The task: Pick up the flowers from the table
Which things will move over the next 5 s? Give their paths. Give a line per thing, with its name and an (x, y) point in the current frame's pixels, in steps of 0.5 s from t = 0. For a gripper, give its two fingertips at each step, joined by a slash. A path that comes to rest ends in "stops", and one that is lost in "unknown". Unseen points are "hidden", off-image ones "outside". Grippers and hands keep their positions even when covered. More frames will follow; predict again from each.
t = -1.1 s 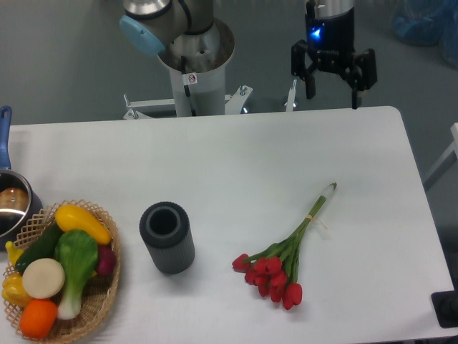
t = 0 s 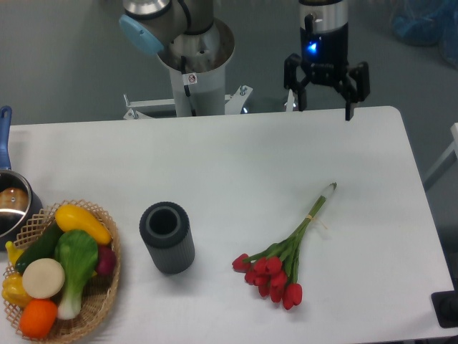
gripper: (347, 116)/(304, 108) (342, 143)/(297, 135) (329, 177)/(286, 165) (328, 196)/(287, 182) (331, 216)/(293, 200) (324, 227)/(291, 206) (324, 236)/(292, 215) (321, 241)/(291, 220) (314, 240)/(295, 227) (310, 238)/(299, 231) (308, 236)/(304, 233)

